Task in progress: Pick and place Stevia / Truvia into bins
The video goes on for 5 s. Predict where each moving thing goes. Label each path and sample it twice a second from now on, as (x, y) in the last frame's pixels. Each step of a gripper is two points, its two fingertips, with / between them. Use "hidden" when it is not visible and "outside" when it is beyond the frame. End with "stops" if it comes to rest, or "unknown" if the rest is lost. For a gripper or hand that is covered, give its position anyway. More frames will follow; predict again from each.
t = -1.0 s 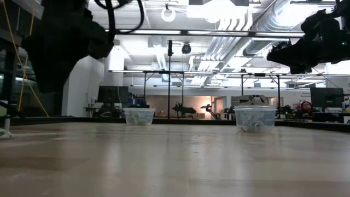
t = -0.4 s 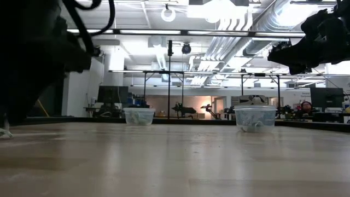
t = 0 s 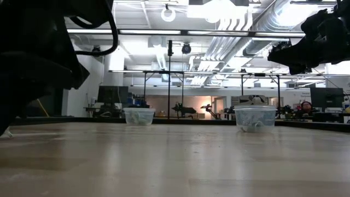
white and green sweetener packet: (5, 132) (85, 118) (139, 93) (142, 113) (142, 117) stops
robot's left gripper: outside (74, 124)/(75, 126) (137, 90)/(138, 90) (143, 98)/(147, 98) (183, 44)/(187, 37) (112, 15)/(107, 5) (87, 24)/(80, 15) (89, 35)/(83, 28) (77, 26)/(76, 25) (74, 32)/(72, 31) (86, 39)/(74, 33)

